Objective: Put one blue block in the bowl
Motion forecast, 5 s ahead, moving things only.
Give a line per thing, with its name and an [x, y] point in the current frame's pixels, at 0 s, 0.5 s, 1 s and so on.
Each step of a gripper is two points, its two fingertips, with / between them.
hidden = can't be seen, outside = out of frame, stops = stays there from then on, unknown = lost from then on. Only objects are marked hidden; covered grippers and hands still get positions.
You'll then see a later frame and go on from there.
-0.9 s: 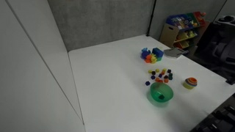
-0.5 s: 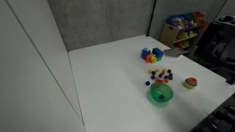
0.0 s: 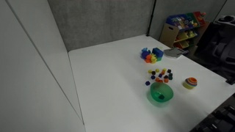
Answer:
small blue block: [148, 83] [148, 83] [148, 83] [148, 83] [148, 83] [148, 83] [148, 83] [148, 83] [148, 83] [148, 82] [151, 77]
gripper: outside [221, 39]/[212, 44] [194, 52]/[183, 56] [184, 61]/[173, 65] [179, 65]/[168, 69] [163, 70]/[153, 74] [156, 75]/[146, 78] [155, 78]/[145, 81] [152, 81]/[145, 83] [150, 81]/[147, 82] [152, 75]/[149, 76]

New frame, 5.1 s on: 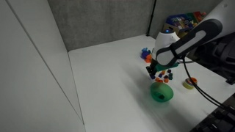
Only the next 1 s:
small blue block: [152, 75] [166, 78] [159, 94]
gripper: [154, 74]/[151, 75] [169, 75]/[165, 76] [188, 69]/[176, 73]

